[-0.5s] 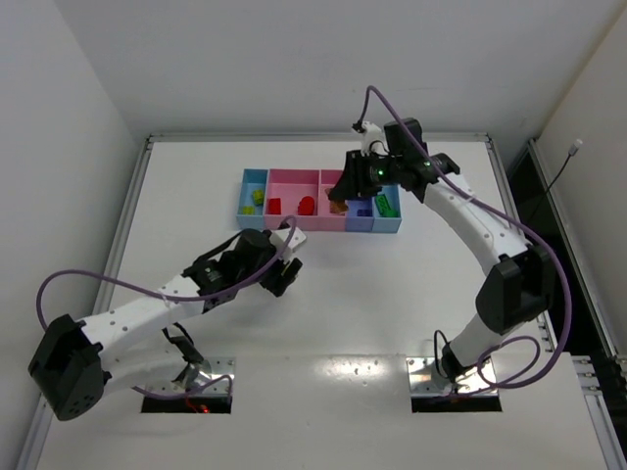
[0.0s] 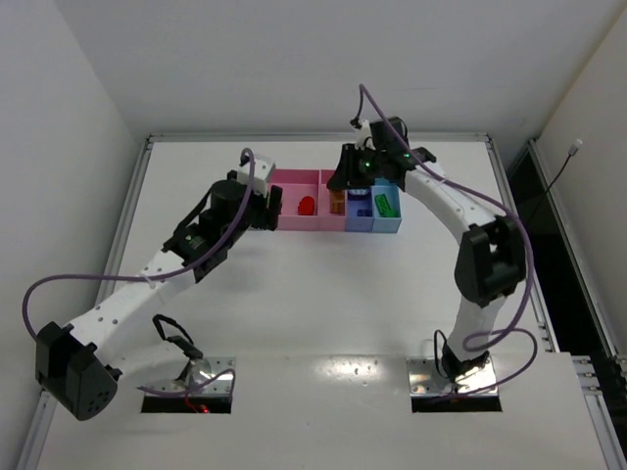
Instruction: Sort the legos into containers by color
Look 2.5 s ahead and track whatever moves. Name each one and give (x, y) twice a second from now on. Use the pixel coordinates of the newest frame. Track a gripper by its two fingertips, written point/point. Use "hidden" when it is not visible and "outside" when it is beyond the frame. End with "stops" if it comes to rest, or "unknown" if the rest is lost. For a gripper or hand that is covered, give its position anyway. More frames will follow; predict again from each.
robot's left gripper: (255, 194)/(280, 203) (245, 186)/(270, 194) (243, 187)/(267, 194) (241, 183)/(264, 187) (243, 192)/(265, 193) (238, 193)/(263, 194)
robot's right gripper: (331, 185)/(338, 186) (327, 187)/(334, 188) (323, 187)/(342, 188) (325, 174)/(346, 173) (350, 157)/(373, 155) (351, 161)/(374, 158)

